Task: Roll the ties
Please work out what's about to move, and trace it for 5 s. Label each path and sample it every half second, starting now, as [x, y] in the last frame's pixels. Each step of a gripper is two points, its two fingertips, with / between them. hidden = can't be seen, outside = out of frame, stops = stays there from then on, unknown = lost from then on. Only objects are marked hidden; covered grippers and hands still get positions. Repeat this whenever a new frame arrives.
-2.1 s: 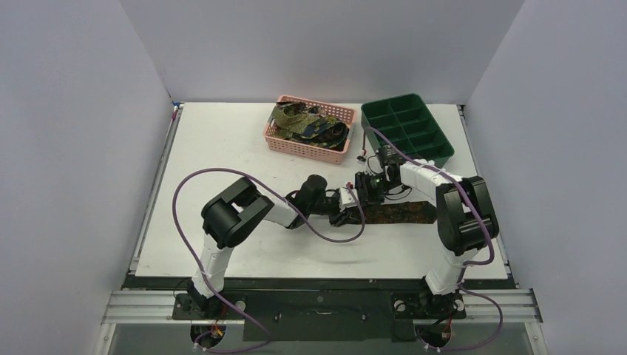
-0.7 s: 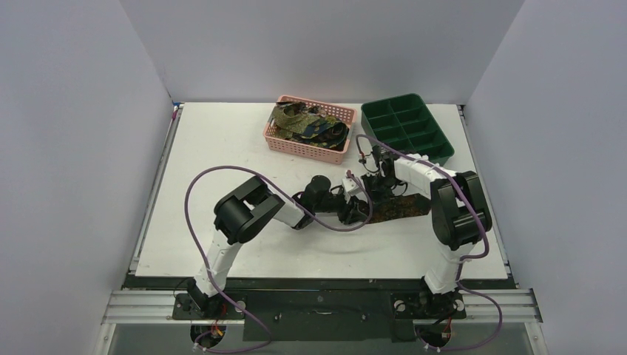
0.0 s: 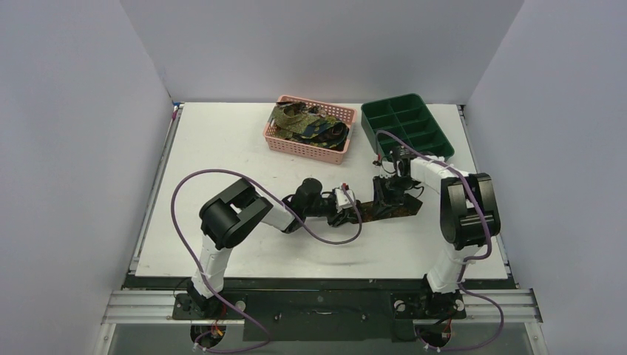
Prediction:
robot's right gripper: [373, 214]/[376, 214] [374, 216]/[375, 216] [365, 209]/[375, 209] [348, 212]/[358, 213] [352, 214]/[358, 215] [355, 212]/[356, 212] [367, 215]/[369, 216] [367, 216]/[369, 216] [365, 216]/[367, 216] [378, 202]/[387, 202] [373, 198]/[382, 198]

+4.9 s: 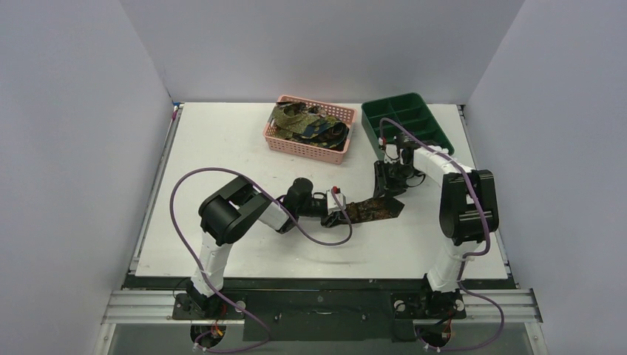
robot's right gripper: [374, 198]/[384, 198] [368, 200]/[376, 199] [372, 202]/[373, 202] [380, 208]/[382, 207] [370, 199]/[380, 197] [362, 205]/[372, 200] [367, 203]/[369, 202] [372, 213]/[374, 212] [371, 212]/[372, 211] [369, 210]/[377, 205] [349, 206]/[360, 205]

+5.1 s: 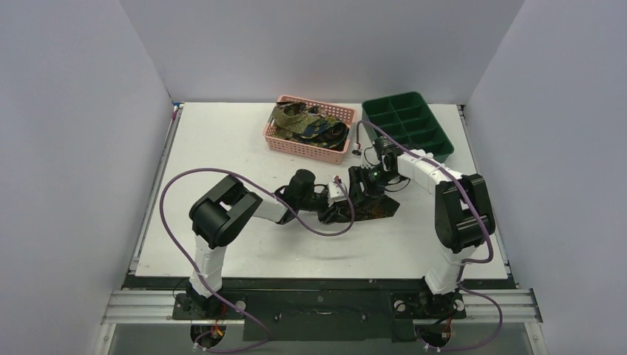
robot's left gripper: [345, 209]/[346, 218] [346, 209]/[347, 217] [346, 203]/[349, 222] [347, 201]/[353, 220] [356, 204]/[361, 215] [351, 206]/[353, 214] [351, 207]/[353, 215] [349, 204]/[353, 223] [355, 200]/[360, 221] [360, 207]/[363, 220] [358, 209]/[360, 217]
robot's right gripper: [348, 206]/[358, 205] [349, 209]/[354, 209] [360, 208]/[362, 208] [364, 208]/[366, 208] [364, 208]/[365, 208] [367, 203]/[379, 205] [356, 207]/[360, 207] [375, 209]/[377, 209] [378, 210]/[380, 210] [365, 216]/[367, 216] [377, 204]/[391, 206]

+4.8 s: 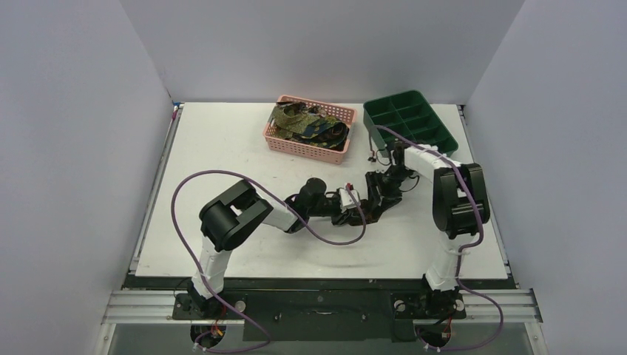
dark brown patterned tie: [363, 213] [363, 213] [360, 214] [359, 214] [359, 214] [359, 213] [356, 214] [353, 215] [365, 210] [404, 170] [433, 148]
green compartment tray: [409, 126] [408, 126] [403, 132] stops
robot's left gripper: [359, 209]/[360, 217] [358, 210]/[359, 217] [356, 209]/[357, 217] [355, 209]/[356, 217] [355, 209]/[356, 217] [353, 207]/[355, 223] [351, 206]/[355, 233] [355, 215]/[357, 222] [348, 208]/[353, 234] [334, 198]/[340, 225] [325, 202]/[335, 227]
robot's right gripper: [369, 211]/[380, 211] [369, 201]/[385, 205] [357, 204]/[371, 209] [352, 208]/[366, 211] [357, 211]/[371, 213] [361, 211]/[363, 212] [358, 213]/[360, 213] [357, 214]/[359, 214] [367, 214]/[369, 214] [409, 169]/[411, 168] [436, 142]/[439, 141]

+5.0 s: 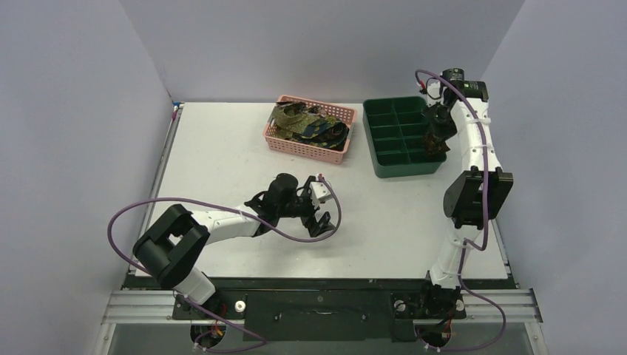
dark brown patterned tie: [435, 146] [434, 148] [430, 154] [431, 154] [433, 154] [430, 155] [425, 157] [424, 158] [424, 161] [427, 162] [429, 161]
robot's left gripper: [325, 202]/[335, 227] [320, 203]/[331, 227] [316, 203]/[328, 227] [315, 201]/[327, 225] [315, 201]/[327, 225] [314, 202]/[326, 225] [312, 200]/[324, 223] [309, 199]/[322, 222] [308, 199]/[321, 221] [307, 196]/[320, 219] [296, 159]/[314, 178]
robot's right gripper: [436, 143]/[439, 142] [435, 147]/[437, 146] [433, 158]/[435, 157] [434, 158]/[436, 157] [442, 150]/[443, 148] [439, 150]/[439, 147] [438, 152]/[437, 150] [436, 159]/[435, 156] [435, 167]/[434, 165] [439, 165]/[438, 155] [449, 140]/[456, 119]

